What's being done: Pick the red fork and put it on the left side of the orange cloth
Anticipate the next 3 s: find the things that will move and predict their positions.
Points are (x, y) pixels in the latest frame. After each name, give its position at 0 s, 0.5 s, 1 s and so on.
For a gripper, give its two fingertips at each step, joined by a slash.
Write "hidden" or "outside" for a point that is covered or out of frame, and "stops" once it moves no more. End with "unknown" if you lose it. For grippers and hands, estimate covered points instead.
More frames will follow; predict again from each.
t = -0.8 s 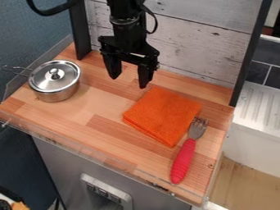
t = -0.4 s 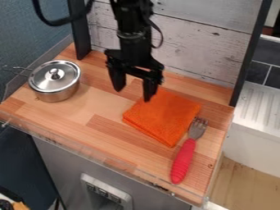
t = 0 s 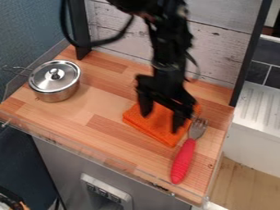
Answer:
fork with red handle: (188, 151) (189, 151) (194, 154) (180, 130) (155, 100) (135, 88) (124, 82)
black robot gripper: (145, 116)/(175, 132) (170, 149)/(198, 171) (177, 161)/(198, 176) (164, 139)/(182, 150) (140, 108)/(156, 117) (119, 97)/(134, 104) (108, 92)/(122, 98)

